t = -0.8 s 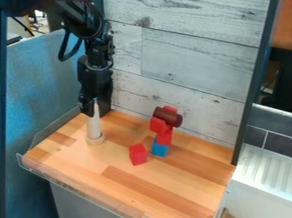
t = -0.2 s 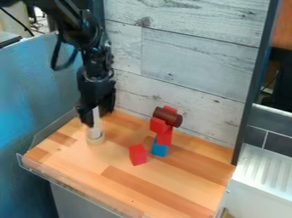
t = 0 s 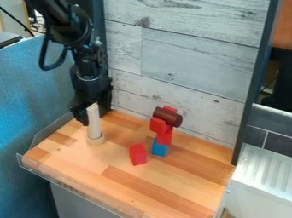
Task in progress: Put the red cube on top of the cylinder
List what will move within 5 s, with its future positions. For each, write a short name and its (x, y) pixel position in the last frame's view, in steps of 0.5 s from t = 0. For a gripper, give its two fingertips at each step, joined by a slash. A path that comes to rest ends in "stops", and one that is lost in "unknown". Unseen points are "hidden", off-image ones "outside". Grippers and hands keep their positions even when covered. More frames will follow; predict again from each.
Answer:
red cube: (138, 154) (138, 154) (138, 154) (138, 154) (138, 154) (138, 154) (138, 154) (136, 153) (125, 144) (111, 126) (89, 98)
black robot gripper: (85, 126)/(107, 113) (77, 125)/(107, 122) (90, 125)/(115, 134) (105, 132)/(122, 145) (112, 140)/(127, 154) (117, 147)/(132, 163) (123, 148)/(136, 161) (126, 146)/(138, 156) (117, 138)/(129, 146) (102, 122)/(117, 127) (77, 95)/(94, 94)

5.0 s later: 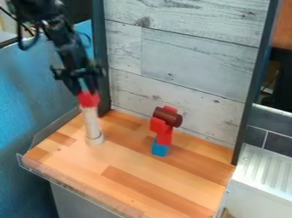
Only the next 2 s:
red cube: (89, 98) (85, 94) (85, 96) (84, 94) (85, 92)
black robot gripper: (77, 95)/(94, 94) (72, 92)/(88, 89) (73, 94)/(90, 93) (73, 92)/(90, 91) (74, 90)/(91, 90)

